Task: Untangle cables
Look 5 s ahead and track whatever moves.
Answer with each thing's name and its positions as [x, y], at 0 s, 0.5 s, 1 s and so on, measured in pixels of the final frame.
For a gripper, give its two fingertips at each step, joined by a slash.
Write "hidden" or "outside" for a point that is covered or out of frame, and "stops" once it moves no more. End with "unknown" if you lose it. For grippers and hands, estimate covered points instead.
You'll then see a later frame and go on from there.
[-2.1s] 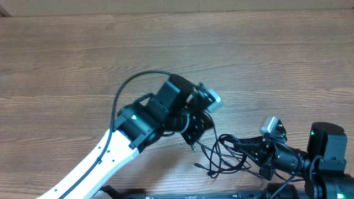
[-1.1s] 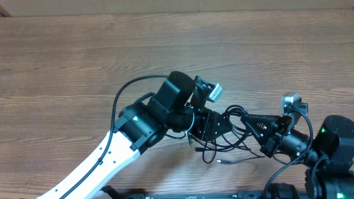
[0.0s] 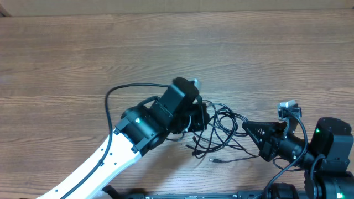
black cable: [225, 134] [232, 132] [234, 138] [234, 147] [233, 157] [232, 158] [231, 155] [230, 145] [228, 121] [232, 114] [235, 119]
black cable: [207, 126] [214, 122] [217, 125] [220, 131] [222, 137] [223, 141] [224, 142] [222, 137] [216, 122] [220, 112] [224, 116]
black cable: [218, 131] [228, 127] [232, 135] [234, 148] [236, 161] [237, 163] [235, 162] [232, 148] [225, 116] [230, 108] [236, 113]
robot's left gripper: [207, 116]/[207, 116] [205, 108]/[206, 108] [205, 106]/[222, 106] [209, 104]/[225, 118] [207, 126]/[218, 146] [208, 141]/[214, 165] [220, 133]/[223, 157] [221, 139]/[221, 139] [211, 110]/[211, 110] [226, 113]/[226, 113] [236, 124]/[236, 125]
robot's right gripper: [246, 124]/[246, 124] [252, 121]/[252, 121] [244, 121]/[245, 121] [234, 136]/[234, 136] [233, 137]/[233, 137] [233, 137]/[233, 137] [232, 141]/[232, 141] [228, 149]/[240, 124] [231, 135]/[246, 117] [236, 119]/[245, 115] [241, 114]/[248, 116]

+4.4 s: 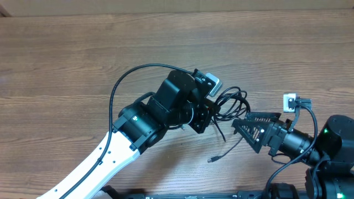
black cable: [231, 113] [235, 117] [238, 122] [237, 120] [230, 116] [212, 106] [228, 114] [239, 120] [241, 124] [242, 123] [235, 120]
black cable: [218, 111] [223, 115] [228, 119] [227, 117] [220, 110] [201, 101] [218, 109] [229, 117] [231, 120] [234, 120] [225, 116]
black cable: [229, 107] [234, 112] [240, 117] [239, 116] [231, 112] [207, 98] [228, 108] [242, 117] [244, 120] [245, 120] [236, 115]
robot's left gripper: [219, 108]/[219, 109] [235, 123]/[236, 123] [236, 126]/[236, 128] [230, 115]/[230, 116] [213, 106]/[213, 106] [194, 95]/[194, 95] [233, 111]/[233, 111] [240, 117]/[240, 117] [244, 127]/[244, 127] [247, 132]/[247, 132] [243, 123]/[244, 123]
robot's right gripper: [235, 121]/[246, 114] [240, 115]/[247, 117] [246, 114]/[247, 114] [246, 115]/[246, 115] [243, 118]/[243, 118] [237, 121]/[246, 118] [238, 120]/[247, 118] [243, 117]/[249, 117] [243, 116]/[252, 118] [243, 117]/[248, 117] [249, 119]/[249, 119]

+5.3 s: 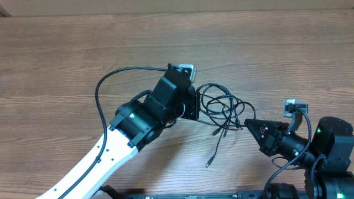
black cable: [222, 112] [226, 118] [230, 125] [229, 135] [229, 138] [231, 138] [231, 140] [230, 139] [227, 137] [223, 134] [217, 117]
black cable: [210, 108] [216, 113] [221, 119] [221, 125] [220, 128] [220, 129] [220, 131] [221, 126] [222, 120] [219, 111] [210, 103]
black cable: [221, 108] [227, 114] [231, 123] [232, 134] [231, 138] [231, 138] [231, 140] [227, 137] [223, 134] [217, 129] [211, 115]
robot's left gripper: [198, 97]/[198, 97] [215, 102]/[215, 102] [228, 122]/[228, 122] [239, 129]/[239, 129] [238, 132]/[238, 132] [226, 126]/[226, 130] [222, 114]/[229, 141] [231, 105]/[235, 128] [231, 106]/[231, 106] [225, 85]/[225, 85] [213, 76]/[213, 76]
robot's right gripper: [247, 121]/[247, 121] [238, 123]/[258, 121] [246, 120]/[269, 123] [245, 125]/[261, 123] [243, 128]/[243, 128] [238, 127]/[238, 127] [240, 129]/[240, 129] [236, 133]/[236, 133] [233, 139]/[241, 128] [238, 136]/[238, 136] [232, 143]/[244, 129]

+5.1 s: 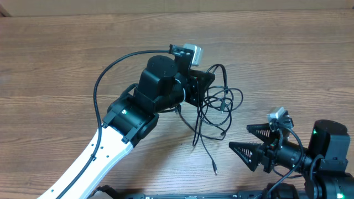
black cable: [216, 113] [222, 125] [216, 132] [217, 136] [222, 137] [222, 139] [222, 142] [221, 147] [221, 152] [220, 155] [220, 155]
black cable: [209, 102] [216, 114] [213, 119] [215, 122] [216, 122] [210, 120] [204, 121] [204, 129] [204, 137] [204, 144] [204, 146]
black cable: [210, 112] [217, 122] [211, 128] [213, 131] [218, 133] [216, 135] [214, 139] [213, 146] [211, 154] [210, 160] [211, 160]
robot's left gripper: [214, 77]/[214, 77] [232, 105]/[232, 105] [217, 110]/[217, 111] [221, 107]/[221, 107] [234, 110]/[234, 111] [229, 95]/[229, 96] [181, 81]/[191, 78] [208, 96]/[219, 115] [196, 88]/[196, 105] [217, 98]/[217, 120] [222, 122]/[222, 135]
robot's right gripper: [231, 143]/[247, 127] [234, 139]/[253, 126] [234, 139]/[251, 124] [230, 147]/[242, 128] [234, 142]/[238, 134] [236, 138]/[236, 138] [236, 138]/[236, 138] [234, 135]/[234, 135] [234, 132]/[234, 132] [234, 145]/[234, 145] [234, 145]/[234, 145]

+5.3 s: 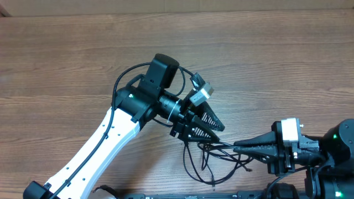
black cable: [220, 155] [224, 151] [230, 144] [230, 148] [235, 156] [235, 158] [235, 158] [238, 152] [252, 140] [281, 123] [309, 107]
black cable: [204, 146] [205, 147] [205, 148] [205, 148] [207, 149] [208, 148] [208, 148] [207, 147] [208, 144] [210, 139] [212, 134]
black cable: [211, 160] [216, 158] [220, 153] [222, 150] [229, 152] [230, 154] [230, 154] [228, 149] [228, 143] [233, 142] [238, 141]
robot's left gripper: [223, 130]/[219, 141] [226, 130]/[221, 145] [225, 128]/[223, 137] [214, 112]/[220, 122] [199, 112]/[213, 124] [192, 108]/[211, 123] [165, 105]/[192, 114] [162, 104]/[189, 112] stops
robot's right gripper: [234, 145]/[234, 144] [234, 117]/[234, 117] [233, 107]/[233, 107] [233, 107]/[233, 106] [228, 100]/[235, 100] [233, 129]/[252, 141] [233, 140]/[248, 154] [237, 145]/[237, 145] [266, 76]/[266, 76] [317, 44]/[317, 44] outside

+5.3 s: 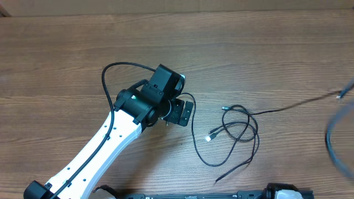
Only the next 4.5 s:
black cable: [326, 97] hidden [347, 128] [334, 132] stops
black cable: [213, 132] [213, 132] [213, 132] [213, 132] [213, 132] [213, 132] [213, 132] [213, 131] [211, 126] [209, 119]
black cable: [241, 140] [241, 140] [241, 140] [241, 140] [241, 140] [241, 140] [241, 140] [240, 140] [240, 120] [242, 95]
robot's right gripper: outside outside outside outside [275, 77]/[297, 94] [253, 97]/[280, 114] [235, 138]/[261, 155] [230, 163]/[235, 168] [233, 117]/[233, 117] [307, 32]/[307, 32]

